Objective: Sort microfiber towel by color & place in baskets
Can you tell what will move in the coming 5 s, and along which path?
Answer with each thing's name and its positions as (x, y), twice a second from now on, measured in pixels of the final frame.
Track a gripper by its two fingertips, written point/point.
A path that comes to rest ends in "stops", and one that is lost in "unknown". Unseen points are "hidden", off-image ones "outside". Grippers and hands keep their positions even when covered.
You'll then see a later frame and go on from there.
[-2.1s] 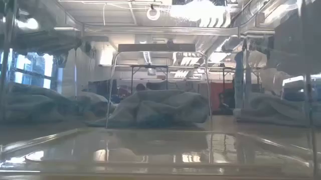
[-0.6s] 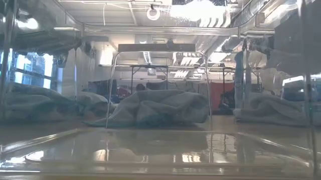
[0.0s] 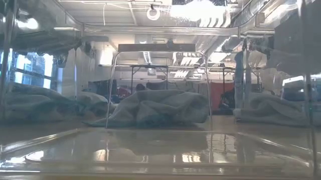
gray towel with teal trim: (156, 109) (156, 109) (156, 109) (156, 109) (156, 109) (156, 109) (156, 109) (156, 109) (156, 109) (152, 112) (157, 94)
left gripper: (81, 43)/(78, 40) (81, 43)/(78, 40) outside outside (122, 26)/(114, 26) (149, 43)/(142, 44) (164, 67)/(159, 66) (177, 90)/(173, 89) (180, 99)/(175, 96) (176, 109)/(170, 106) (165, 69)/(161, 67)

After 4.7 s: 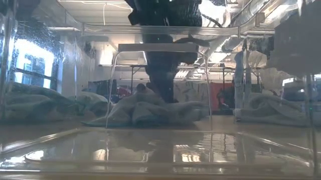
gray towel with teal trim: (150, 112) (161, 82) (159, 51) (150, 23) (153, 8) (137, 3) (145, 21) (149, 48) (140, 69) (132, 86) (130, 87)
left gripper: (171, 109)/(167, 107) (161, 42)/(157, 41) (155, 3)/(151, 1) outside outside outside outside outside outside outside outside

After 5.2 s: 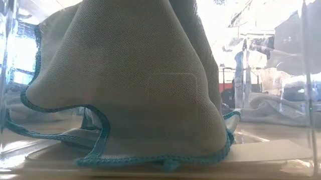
gray microfiber towel: (276, 110) (276, 110) (276, 110) (276, 110) (276, 110) (276, 110) (274, 111) (258, 101) (240, 82) hidden hidden
right gripper: (249, 46)/(252, 42) (249, 46)/(252, 42) (250, 42)/(253, 38) (256, 31)/(260, 27) (256, 46)/(262, 43) (257, 62)/(264, 59) (260, 92)/(267, 90) (255, 84)/(261, 84) (244, 48)/(249, 48) outside outside

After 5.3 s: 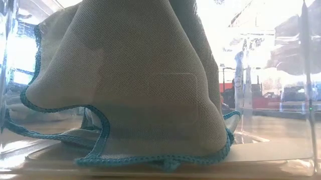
right gripper: outside outside outside (243, 41)/(252, 40) (243, 41)/(252, 40) (243, 42)/(252, 41) (242, 41)/(251, 40) (236, 37)/(245, 37) (217, 32)/(226, 31) (203, 32)/(212, 29) outside

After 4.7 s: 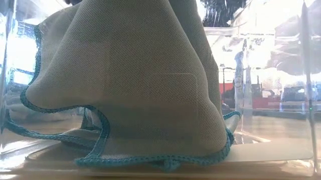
gray towel with teal trim: hidden hidden hidden hidden hidden hidden (233, 53) (218, 31) hidden hidden hidden
right gripper: (201, 33)/(211, 29) outside outside outside outside outside (238, 29)/(243, 29) outside outside outside outside

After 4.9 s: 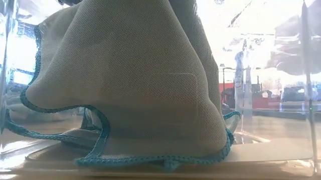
gray towel with teal trim: (130, 87) (124, 90) (120, 91) stops
gray towel with teal trim: hidden hidden (193, 9) (204, 17) (211, 24) (218, 30) (228, 51) (238, 73) stops

